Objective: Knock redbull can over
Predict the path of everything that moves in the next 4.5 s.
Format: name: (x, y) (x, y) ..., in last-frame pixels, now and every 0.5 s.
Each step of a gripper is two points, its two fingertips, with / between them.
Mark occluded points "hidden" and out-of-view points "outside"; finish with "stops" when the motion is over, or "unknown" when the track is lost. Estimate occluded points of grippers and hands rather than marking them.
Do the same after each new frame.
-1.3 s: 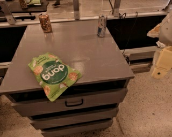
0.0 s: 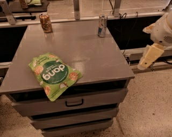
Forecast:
silver and blue Red Bull can: (102, 26) (102, 26) (102, 26) (102, 26) (102, 26) (101, 26) (98, 26) (87, 34) (84, 37) (85, 37)
robot gripper with yellow fingers: (140, 68)/(143, 30) (127, 58)/(134, 26) (113, 48)/(125, 23) (106, 41)/(119, 20) (99, 36)/(112, 18) (94, 33)/(105, 17) (88, 33)/(98, 18) (87, 35)/(94, 19) (90, 36)/(95, 18) (94, 36)/(98, 17)

